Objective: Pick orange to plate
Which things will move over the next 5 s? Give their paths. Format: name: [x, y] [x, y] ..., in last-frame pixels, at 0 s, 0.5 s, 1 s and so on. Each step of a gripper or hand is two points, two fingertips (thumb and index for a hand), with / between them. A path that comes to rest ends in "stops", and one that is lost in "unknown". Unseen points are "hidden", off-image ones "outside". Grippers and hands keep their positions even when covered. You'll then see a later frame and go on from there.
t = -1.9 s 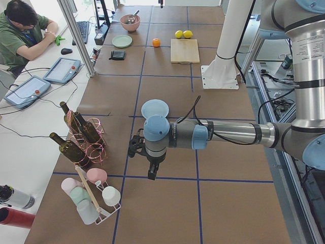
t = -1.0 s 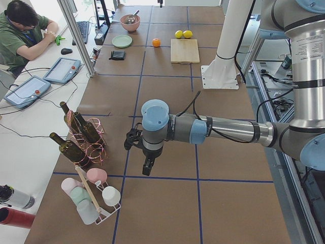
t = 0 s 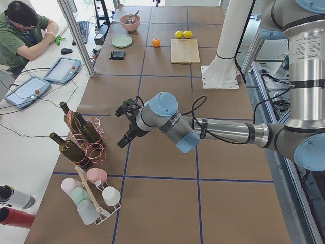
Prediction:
light blue plate: [155, 109] [155, 109] [155, 109] [155, 109] [155, 110] [154, 109] [151, 108] [150, 95] [149, 78] [151, 74] [153, 73]
robot's left gripper: [120, 145]/[133, 132] [138, 141]/[148, 127] [146, 136]/[151, 122] [151, 130]/[151, 118] [150, 128]/[150, 118] [151, 125]/[151, 117] [151, 120]/[151, 118] [150, 109]/[150, 108] [149, 85]/[149, 85] [154, 81]/[154, 81] [155, 83]/[154, 78]

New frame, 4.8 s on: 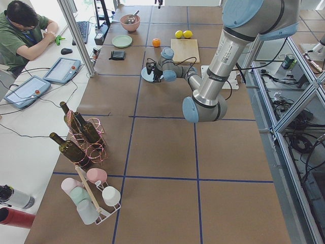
hand on the right: [46, 33]/[45, 36] [46, 33]/[45, 36] [46, 33]/[45, 36] [47, 34]/[46, 38] [47, 35]/[46, 41] stops
robot's left gripper: [154, 82]/[154, 81] [155, 84]/[154, 75] [146, 85]/[149, 76] [130, 108]/[137, 98] [133, 152]/[139, 136] [148, 178]/[151, 158] stops
robot's right gripper: [159, 9]/[156, 5] [158, 9]/[155, 4] [157, 10]/[153, 5] [156, 10]/[152, 6] [151, 9]/[147, 6] [151, 17]/[148, 13] [152, 35]/[150, 30] [155, 41]/[152, 36] [156, 44]/[154, 38] [157, 46]/[155, 40] [158, 47]/[155, 41]

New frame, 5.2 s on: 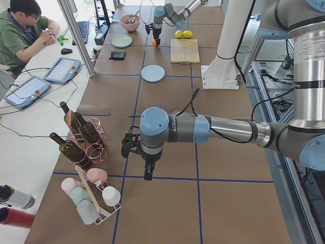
orange: [156, 43] [153, 50] [151, 59] [150, 70] [151, 71] stops
robot's left gripper: [148, 177]/[152, 157] [148, 176]/[152, 157] [148, 176]/[152, 156] [148, 176]/[152, 156] [148, 176]/[152, 156] [148, 176]/[152, 156] [149, 176]/[152, 157] [151, 178]/[154, 158] [152, 179]/[155, 159] [155, 181]/[157, 161] [155, 180]/[158, 161]
robot's right gripper: [157, 47]/[155, 42] [154, 53]/[152, 48] [149, 66]/[149, 60] [150, 75]/[150, 68] [152, 77]/[152, 70] [151, 75]/[150, 67] [140, 54]/[138, 47] [140, 24]/[137, 18] [151, 13]/[148, 8] [162, 12]/[161, 7] [163, 10]/[162, 6]

